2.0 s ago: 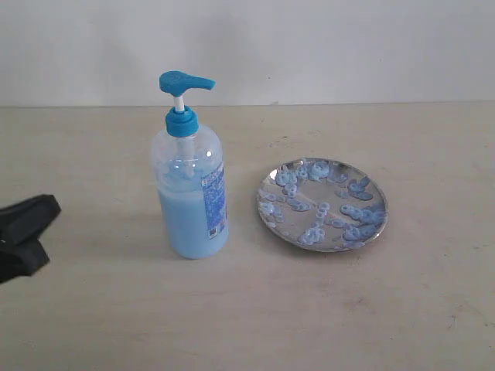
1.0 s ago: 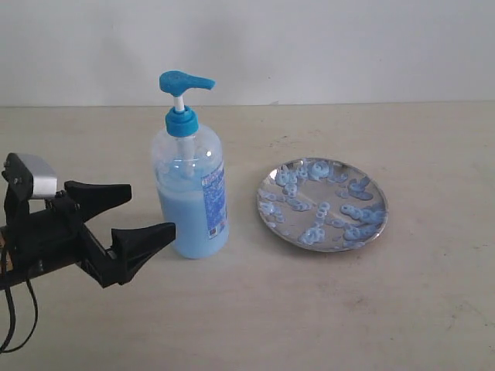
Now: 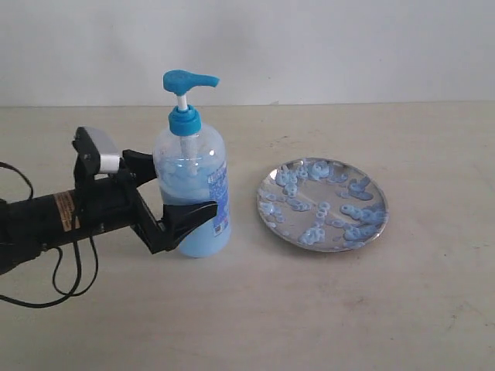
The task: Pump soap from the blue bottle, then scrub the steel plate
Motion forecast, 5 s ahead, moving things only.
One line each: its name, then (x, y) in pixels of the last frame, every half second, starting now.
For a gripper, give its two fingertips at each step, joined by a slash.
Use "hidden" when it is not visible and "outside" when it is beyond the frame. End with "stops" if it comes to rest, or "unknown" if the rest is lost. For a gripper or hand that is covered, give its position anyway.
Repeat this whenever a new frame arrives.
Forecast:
blue soap pump bottle: (192, 175) (209, 165) (226, 154) (236, 148) (235, 148) (233, 147) (231, 147) (218, 145) (196, 142) (195, 143) (188, 139)
left gripper: (217, 209)/(169, 163) (233, 200)/(189, 157) (250, 192)/(210, 151) (260, 186)/(222, 147) (259, 185)/(221, 146) (258, 184)/(220, 145) (256, 183)/(217, 144) (247, 178)/(206, 145) (234, 170)/(187, 146) (212, 150)/(165, 125) (151, 99)/(107, 76)
right gripper: outside outside outside (364, 74)/(381, 25) (224, 118)/(237, 54) (217, 114)/(234, 57) (210, 113)/(228, 59) (207, 117)/(224, 57) outside (369, 132)/(402, 55) (370, 132)/(404, 57)

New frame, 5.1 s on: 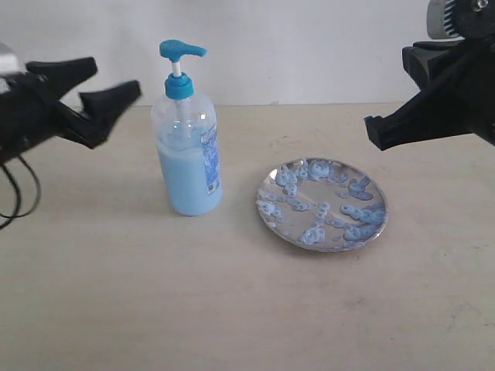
right gripper: (370, 132)/(405, 57) (353, 161)/(378, 89) (349, 179)/(364, 105) (350, 169)/(375, 138) (352, 159)/(386, 170) (343, 157)/(382, 181) (326, 161)/(367, 178) (309, 165)/(353, 175) (294, 176)/(331, 187) (273, 194)/(296, 210) (287, 192)/(317, 201)

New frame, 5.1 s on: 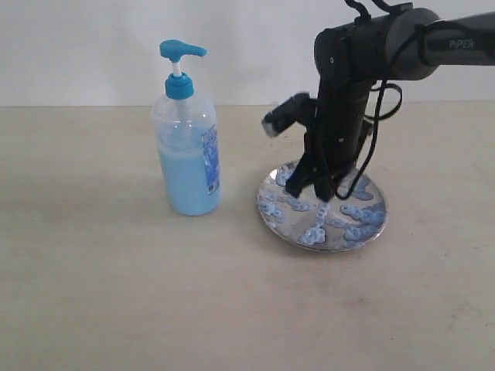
right gripper: (292, 191)/(325, 198) (321, 195)/(359, 207) (297, 164)/(337, 177) outside outside outside outside outside outside outside outside

